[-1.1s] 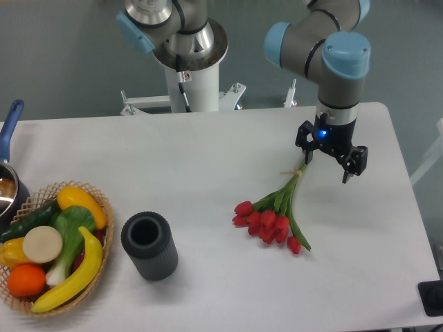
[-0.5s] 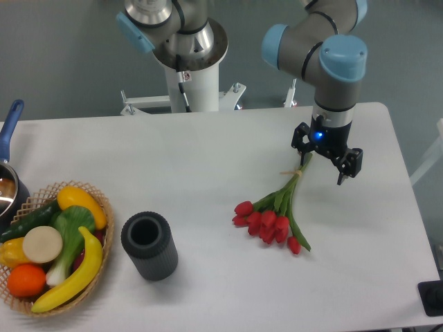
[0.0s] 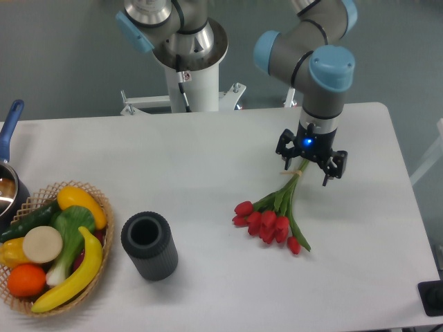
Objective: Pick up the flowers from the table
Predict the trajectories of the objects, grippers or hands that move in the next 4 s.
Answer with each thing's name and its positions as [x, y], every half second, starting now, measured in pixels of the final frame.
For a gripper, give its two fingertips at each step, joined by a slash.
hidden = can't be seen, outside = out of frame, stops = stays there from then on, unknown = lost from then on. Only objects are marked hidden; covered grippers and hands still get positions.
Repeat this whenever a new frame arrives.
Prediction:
bouquet of red tulips: [276, 210] [276, 210] [276, 210] [276, 210] [276, 210] [276, 214] [279, 214] [280, 212] [269, 200]
gripper: [324, 181]/[289, 167] [301, 193]/[268, 178] [297, 200]/[266, 184] [301, 203]/[269, 188] [301, 207]/[269, 192] [292, 209]/[272, 199] [288, 207]/[274, 201] [294, 203]/[280, 197] [289, 193]/[272, 187]

